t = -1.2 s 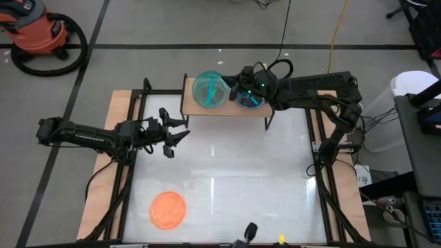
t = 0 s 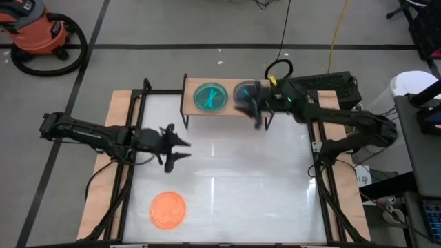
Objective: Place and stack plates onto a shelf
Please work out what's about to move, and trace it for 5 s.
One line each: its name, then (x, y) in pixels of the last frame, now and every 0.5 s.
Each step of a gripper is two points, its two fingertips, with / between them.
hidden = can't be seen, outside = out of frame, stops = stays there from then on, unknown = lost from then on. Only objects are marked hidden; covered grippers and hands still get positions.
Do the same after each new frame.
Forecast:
translucent orange plate: (167, 210) (167, 210) (167, 210) (168, 209) (181, 176) (196, 135) (212, 94) (211, 97) stops
robot's left gripper: (192, 145)/(192, 154) (176, 184)/(176, 191) (173, 187)/(173, 195) (172, 191)/(172, 194) (176, 193)/(176, 193) (197, 120)/(197, 120) (200, 85)/(200, 85) (197, 83)/(200, 85) (186, 77)/(189, 83) (169, 102)/(171, 109) (166, 119)/(167, 125)
robot's right gripper: (232, 103)/(232, 96) (254, 148)/(253, 140) (257, 155)/(256, 147) (256, 154)/(255, 146) (257, 154)/(256, 146) (257, 153)/(256, 145) (257, 153)/(256, 145) (257, 153)/(256, 145) (264, 152)/(263, 144) (276, 145)/(275, 138) (273, 142)/(274, 138)

